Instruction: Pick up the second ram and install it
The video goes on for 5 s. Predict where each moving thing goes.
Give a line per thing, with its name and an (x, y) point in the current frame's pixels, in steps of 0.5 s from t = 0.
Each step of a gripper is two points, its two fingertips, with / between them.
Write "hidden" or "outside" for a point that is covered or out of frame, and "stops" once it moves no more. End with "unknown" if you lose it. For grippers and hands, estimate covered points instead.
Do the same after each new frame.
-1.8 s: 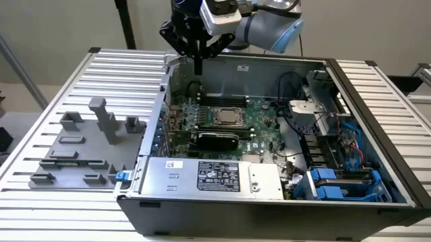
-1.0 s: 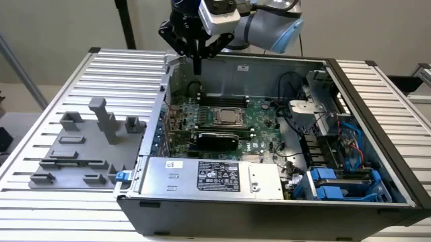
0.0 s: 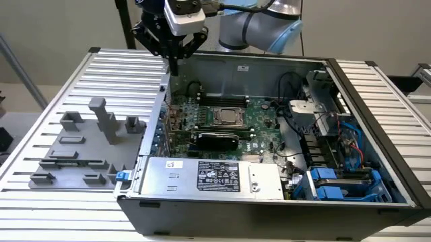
gripper: (178, 73)/(178, 73) (166, 73)/(166, 73) (154, 74)/(154, 74) (142, 76)/(142, 76) (130, 77)/(130, 77) (118, 79)/(118, 79) (107, 81)/(107, 81) (95, 84)/(95, 84) (84, 86)/(84, 86) (74, 89)/(74, 89) (66, 91)/(66, 91)

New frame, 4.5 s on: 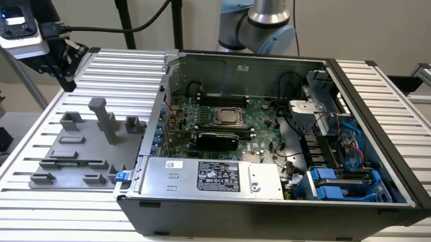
gripper: (74, 89)/(74, 89) (66, 91)/(66, 91) (61, 95)/(61, 95) (58, 99)/(58, 99) (55, 103)/(55, 103) (53, 107)/(53, 107) (54, 109)/(54, 109) (55, 110)/(55, 110) stops

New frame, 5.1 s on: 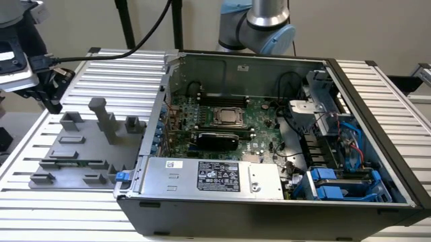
gripper: (59, 111)/(59, 111) (60, 112)/(60, 112) (61, 114)/(61, 114) (62, 116)/(62, 116) (63, 118)/(63, 118) (64, 120)/(64, 120) (64, 121)/(64, 121) (65, 123)/(65, 123) (66, 125)/(66, 125) (67, 127)/(67, 127) (68, 128)/(68, 128)

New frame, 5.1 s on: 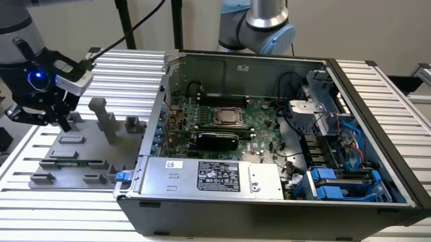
gripper: (68, 129)/(68, 129) (69, 130)/(69, 130) (70, 132)/(70, 132) (71, 134)/(71, 134) (71, 135)/(71, 135) (72, 136)/(72, 136) (73, 138)/(73, 138) (73, 139)/(73, 139) (72, 141)/(72, 141) (69, 147)/(69, 147) (70, 150)/(70, 150)

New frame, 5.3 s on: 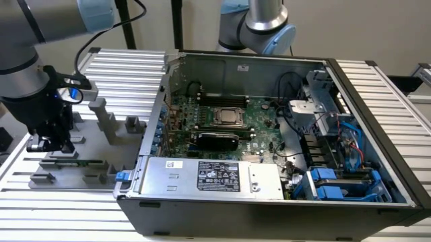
gripper: (71, 151)/(71, 151) (76, 132)/(61, 165) (77, 133)/(61, 165) (78, 135)/(63, 167) (79, 137)/(64, 169) (80, 139)/(65, 171) (82, 141)/(66, 173) (83, 142)/(67, 174) (79, 162)/(79, 162) stops

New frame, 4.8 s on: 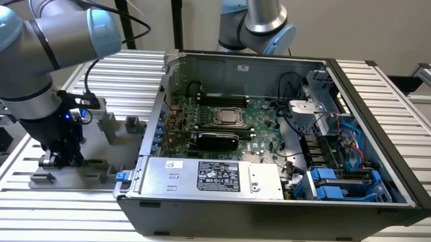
green RAM stick: (73, 163) (74, 163) (74, 162) (74, 162) (74, 162) (74, 161) (75, 160) (74, 154) (73, 149) (72, 144) (71, 138)
gripper: (80, 162)/(80, 162) (80, 163)/(80, 163) (80, 163)/(80, 163) (80, 163)/(80, 163) (80, 163)/(80, 163) (79, 162)/(79, 162) (78, 161)/(78, 161) (76, 158)/(76, 158) (72, 152)/(72, 152) (67, 146)/(67, 146) (63, 139)/(63, 139)

